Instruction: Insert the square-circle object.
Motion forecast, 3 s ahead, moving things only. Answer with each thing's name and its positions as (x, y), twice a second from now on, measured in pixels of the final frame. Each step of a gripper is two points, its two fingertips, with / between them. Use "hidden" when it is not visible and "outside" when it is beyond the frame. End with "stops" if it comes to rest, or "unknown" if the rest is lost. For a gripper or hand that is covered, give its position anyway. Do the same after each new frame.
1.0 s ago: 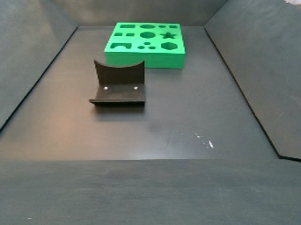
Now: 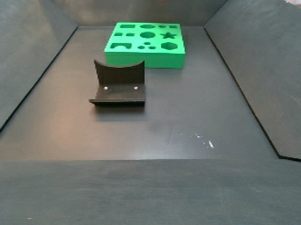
red square-circle peg: hidden hidden (165, 2) (166, 7) (167, 12) (167, 18) (167, 22)
robot gripper: outside outside outside (171, 5)/(169, 2) (171, 10)/(169, 8) (170, 17)/(169, 14) (170, 22)/(169, 19)

